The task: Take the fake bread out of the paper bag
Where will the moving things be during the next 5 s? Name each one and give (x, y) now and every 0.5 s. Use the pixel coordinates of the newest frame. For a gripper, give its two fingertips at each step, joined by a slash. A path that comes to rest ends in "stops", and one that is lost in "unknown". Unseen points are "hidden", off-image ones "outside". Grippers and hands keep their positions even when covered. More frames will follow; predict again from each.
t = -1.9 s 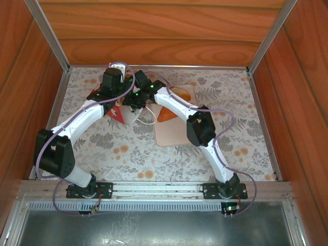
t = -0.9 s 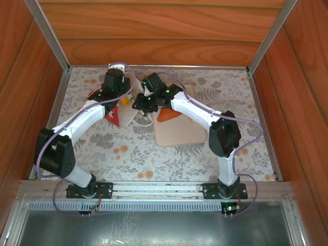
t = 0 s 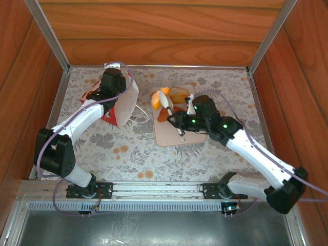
oval floured bread roll: (160, 98) (174, 120) (169, 123) (174, 125) (180, 128) (183, 130) (183, 130) (183, 130) (185, 131) (188, 132) (190, 133)
white-tipped tongs: (171, 114) (181, 132) (176, 133) (181, 136) (188, 143) (191, 144) (191, 141) (191, 138) (193, 138) (195, 139) (197, 140)
robot's right gripper: (168, 119)/(173, 121) (178, 137)/(183, 140) (172, 137)/(177, 141) (175, 140)/(181, 145) (182, 145)/(189, 151) (190, 145)/(195, 149) (188, 142)/(196, 148) (185, 140)/(194, 146) (183, 140)/(190, 144) (186, 141)/(192, 145) (193, 144)/(200, 147)

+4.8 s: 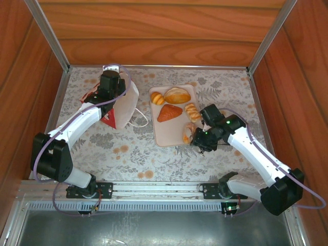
oval floured bread roll: (189, 133) (192, 133) (196, 132) stops
white-tipped tongs: (196, 140) (198, 140) (200, 139) (200, 139) (202, 137) (186, 125) (157, 108) (148, 102) (144, 99) (139, 96) (139, 94)
robot's left gripper: (116, 80)/(117, 80) (116, 80)/(117, 80) (116, 80)/(117, 80) (116, 80)/(117, 80) (116, 80)/(117, 80) (117, 80)/(118, 80) (119, 80)/(119, 80) (121, 78)/(122, 78) (123, 79)/(123, 79) (124, 79)/(125, 79) (126, 80)/(126, 80)
robot's right gripper: (191, 144)/(198, 148) (196, 143)/(202, 147) (195, 143)/(203, 147) (195, 143)/(205, 148) (197, 141)/(207, 147) (194, 128)/(204, 133) (155, 110)/(162, 111) (136, 106)/(142, 107) (133, 103)/(140, 103) (133, 103)/(141, 103) (134, 100)/(142, 100)

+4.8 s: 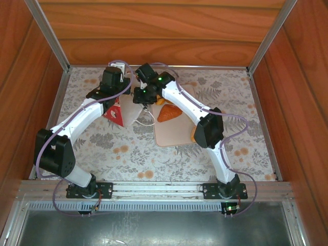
yellow croissant: hidden hidden hidden hidden hidden hidden hidden (130, 85) (136, 89) (151, 97) (169, 115)
white-tipped tongs: (139, 95) (139, 93) (141, 95) (142, 94) (142, 93) (142, 95) (142, 96) (146, 100) (150, 105) (167, 116) (184, 134)
robot's right gripper: (134, 101)/(142, 102) (134, 99)/(141, 100) (136, 101)/(144, 101) (137, 101)/(146, 101) (137, 100)/(144, 101) (135, 101)/(140, 102) (137, 102)/(141, 102) (141, 106)/(144, 106) (146, 110)/(150, 111) (162, 120)/(165, 121) (179, 136)/(183, 138)

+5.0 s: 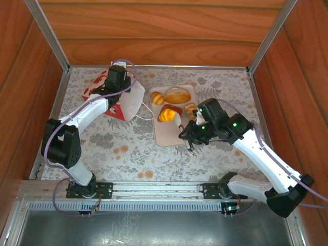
yellow croissant: (169, 115) (174, 125) (177, 122) (179, 120) (179, 120) (180, 122) stops
white-tipped tongs: (184, 134) (189, 139) (194, 134) (195, 130) (197, 131) (198, 130) (198, 128) (178, 119) (163, 113) (148, 108) (133, 102)
robot's right gripper: (179, 137)/(183, 138) (184, 143)/(187, 146) (188, 138)/(192, 141) (190, 134)/(194, 136) (191, 134)/(197, 138) (194, 133)/(199, 137) (194, 130)/(199, 133) (175, 122)/(179, 124) (144, 109)/(148, 110) (129, 104)/(135, 106) (125, 107)/(132, 109)

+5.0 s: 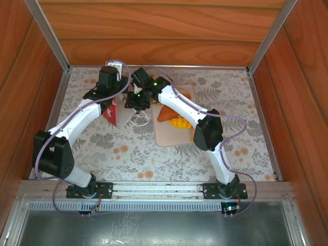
long baguette: hidden hidden hidden hidden hidden hidden hidden hidden (120, 91) (123, 92) (135, 95)
white-tipped tongs: (133, 102) (130, 108) (128, 106) (127, 104) (126, 102) (125, 100) (125, 100) (129, 102) (132, 104) (136, 106) (151, 109)
robot's left gripper: (123, 78)/(124, 78) (125, 78)/(125, 78) (126, 79)/(126, 79) (126, 78)/(127, 78) (126, 77)/(126, 77) (127, 78)/(127, 78) (124, 78)/(124, 78) (120, 77)/(120, 77) (118, 77)/(118, 77) (118, 77)/(118, 77) (115, 77)/(115, 77)
robot's right gripper: (125, 108)/(132, 109) (124, 113)/(131, 115) (121, 110)/(128, 112) (120, 104)/(128, 107) (119, 104)/(127, 108) (118, 103)/(124, 106) (119, 104)/(124, 106) (123, 103)/(128, 105) (129, 107)/(134, 109) (134, 109)/(139, 110) (148, 112)/(153, 113)

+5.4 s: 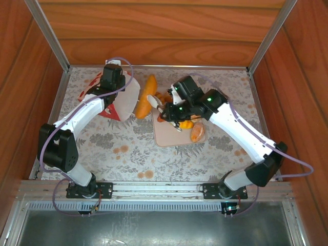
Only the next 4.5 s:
long baguette: (147, 97) (167, 113) (175, 120) (175, 124) (171, 124) (168, 124) (159, 124) (157, 124) (158, 124) (162, 123)
white-tipped tongs: (164, 112) (183, 126) (188, 130) (187, 131) (180, 129) (180, 127) (180, 126) (168, 127) (167, 128) (173, 128)
robot's right gripper: (162, 117)/(167, 117) (181, 130)/(187, 129) (186, 134)/(192, 133) (184, 136)/(190, 135) (178, 134)/(187, 133) (176, 133)/(186, 133) (178, 130)/(188, 129) (167, 131)/(177, 131) (165, 132)/(171, 132) (171, 132)/(176, 131)

